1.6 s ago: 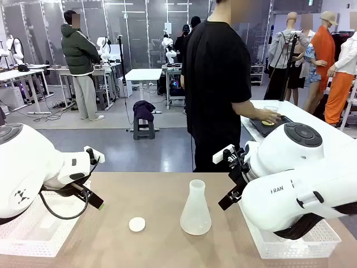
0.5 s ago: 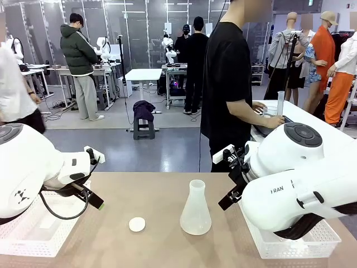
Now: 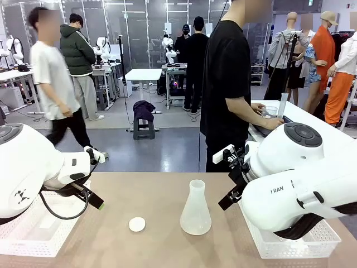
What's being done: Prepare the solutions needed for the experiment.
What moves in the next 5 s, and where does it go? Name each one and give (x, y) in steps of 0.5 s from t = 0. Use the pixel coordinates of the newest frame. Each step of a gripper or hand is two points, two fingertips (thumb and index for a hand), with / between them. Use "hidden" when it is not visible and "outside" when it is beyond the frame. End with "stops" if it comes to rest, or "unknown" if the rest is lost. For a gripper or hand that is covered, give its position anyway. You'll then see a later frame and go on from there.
plastic graduated cylinder: (282, 109) (280, 109) (280, 108) (282, 110) (282, 111) (283, 111) (283, 111) hidden (282, 110) (281, 109) (270, 105)
hand on the left: (279, 118)/(284, 121) (279, 117)/(283, 119) (279, 117)/(283, 119) (279, 121)/(284, 123) (278, 123)/(283, 126) outside outside outside (276, 127)/(280, 131) (276, 124)/(280, 127) (268, 114)/(274, 116)
robot's left gripper: (101, 206)/(82, 194) (101, 206)/(82, 194) (101, 206)/(82, 194) (101, 206)/(82, 194) (113, 193)/(94, 185) (104, 169)/(86, 170) (91, 133)/(79, 150) (77, 113)/(73, 144) (84, 119)/(79, 152) stops
robot's right gripper: (241, 192)/(223, 206) (241, 192)/(223, 206) (241, 192)/(223, 206) (241, 192)/(223, 206) (236, 187)/(214, 196) (233, 173)/(213, 173) (240, 164)/(227, 150) (248, 156)/(240, 133) (250, 157)/(246, 130) (252, 159)/(247, 132) (276, 154)/(263, 147)

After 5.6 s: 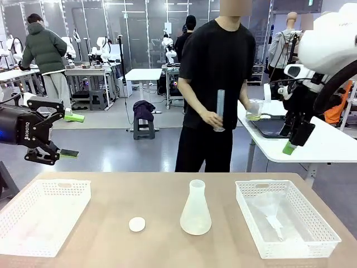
plastic graduated cylinder: (220, 111) (176, 120) (151, 126) (147, 136) (144, 145) (134, 152) (130, 156) (130, 156) (134, 155) (141, 154) (145, 154)
clear plastic beaker: (254, 110) (219, 117) (197, 125) (197, 136) (205, 143) (200, 143) (195, 144) (192, 147) (193, 148) (196, 150) (197, 150)
hand on the left: (220, 116)/(223, 121) (180, 125)/(179, 132) (155, 129)/(153, 136) (152, 138)/(148, 145) (150, 147)/(146, 154) (140, 154)/(136, 161) (136, 157)/(132, 164) (136, 157)/(133, 165) (140, 153)/(137, 163) (146, 150)/(144, 162) (149, 150)/(147, 162)
hand on the right: (249, 108)/(260, 107) (218, 111)/(229, 116) (203, 119)/(208, 129) (200, 132)/(208, 141) (208, 137)/(216, 148) (200, 135)/(211, 145) (195, 134)/(207, 145) (193, 136)/(204, 147) (195, 138)/(205, 150) (200, 139)/(208, 153) (202, 140)/(210, 154)
robot's right gripper: (282, 136)/(284, 152) (280, 143)/(290, 160) (279, 146)/(289, 163) (270, 165)/(282, 180) (267, 177)/(278, 189) (266, 185)/(277, 194) (265, 189)/(277, 196) (265, 194)/(278, 199) (270, 201)/(281, 203) (274, 204)/(278, 205) (275, 204)/(276, 204)

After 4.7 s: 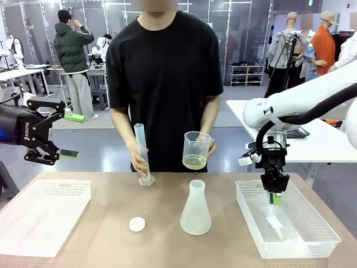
clear plastic funnel: (270, 209) (270, 208) (269, 184) (268, 154) (270, 143) (269, 142) (249, 143) (225, 145) (201, 146) (193, 144) (194, 145)
hand on the left: (148, 150)/(146, 162) (150, 150)/(148, 161) (152, 149)/(150, 161) (153, 149)/(151, 160) stops
robot's right gripper: (274, 204)/(276, 205) (275, 203)/(275, 204) (273, 184)/(273, 184) (272, 150)/(272, 150) (274, 141)/(274, 142) (273, 142)/(274, 143) (273, 142)/(273, 142) (241, 146)/(242, 147) (213, 147)/(213, 148) (203, 149)/(204, 150) (204, 150)/(204, 151)

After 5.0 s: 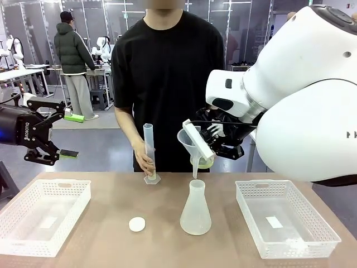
clear plastic funnel: (194, 145) (195, 152) (195, 159) (196, 166) (196, 171) (196, 175) stops
robot's right gripper: (204, 150)/(204, 151) (206, 155)/(207, 156) (205, 160)/(206, 161) (204, 167)/(204, 168) (202, 176)/(203, 176) (200, 176)/(203, 180) (199, 174)/(205, 184) (198, 173)/(206, 185) (198, 173)/(206, 185) (199, 170)/(207, 182) (207, 146)/(214, 160)

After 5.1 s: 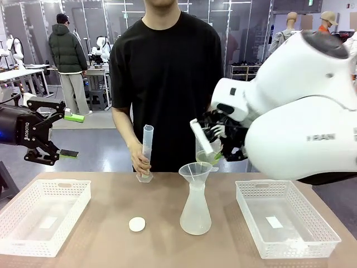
plastic graduated cylinder: (147, 154) (150, 156) (152, 159) (151, 158) (151, 156) (152, 155) (152, 153) (153, 150) (154, 146) stops
clear plastic beaker: (208, 147) (215, 145) (216, 146) (215, 146) (215, 147) (216, 147) (217, 146) (216, 146) (214, 146) (213, 145) (211, 145)
hand on the left: (151, 151)/(149, 161) (151, 149)/(151, 164) (155, 154)/(152, 169) (155, 152)/(151, 168) (156, 151)/(150, 166) (157, 150)/(150, 165) (158, 147)/(151, 162) (159, 145)/(151, 159) (161, 142)/(151, 156) stops
hand on the right: outside (217, 133)/(231, 148) (217, 130)/(225, 133) (215, 128)/(224, 132) (214, 125)/(223, 130) (214, 125)/(224, 129) (214, 125)/(224, 129) (212, 125)/(221, 128) (208, 126)/(216, 127) (205, 126)/(213, 126) (205, 128)/(213, 130)
robot's right gripper: (213, 140)/(219, 154) (272, 125)/(278, 139) (290, 132)/(296, 147) (290, 148)/(296, 161) (310, 190)/(310, 198) (298, 184)/(297, 178) (284, 159)/(285, 144) (279, 161)/(279, 146) stops

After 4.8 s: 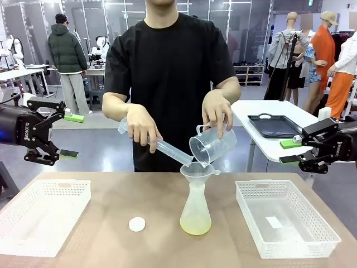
plastic graduated cylinder: (156, 143) (150, 145) (144, 147) (142, 150) (143, 153) (163, 149) (215, 158) (252, 170) (257, 179) stops
clear plastic beaker: (213, 145) (209, 144) (205, 144) (201, 145) (198, 146) (221, 148) (260, 170) (283, 190) (281, 196) stops
hand on the left: (162, 139)/(152, 153) (156, 143)/(151, 156) (150, 146)/(149, 159) (148, 149)/(147, 160) (147, 151)/(146, 159) (166, 148)/(167, 153) (216, 153)/(217, 161) (254, 164)/(254, 174) (239, 164)/(239, 171) (169, 157)/(168, 162) (129, 168)/(127, 174)
hand on the right: (205, 126)/(213, 126) (205, 131)/(213, 136) (205, 135)/(214, 146) (202, 136)/(213, 149) (198, 134)/(210, 148) (214, 136)/(228, 138) (251, 152)/(265, 153) (277, 167)/(290, 171) (271, 165)/(283, 169) (235, 158)/(242, 162) (208, 162)/(213, 167)
robot's right gripper: (280, 160)/(281, 146) (280, 160)/(281, 145) (280, 160)/(281, 145) (280, 160)/(281, 145) (280, 160)/(281, 146) (266, 149)/(267, 135) (230, 137)/(229, 125) (215, 143)/(211, 137) (215, 148)/(210, 148) (217, 147)/(212, 147) (209, 143)/(205, 146)

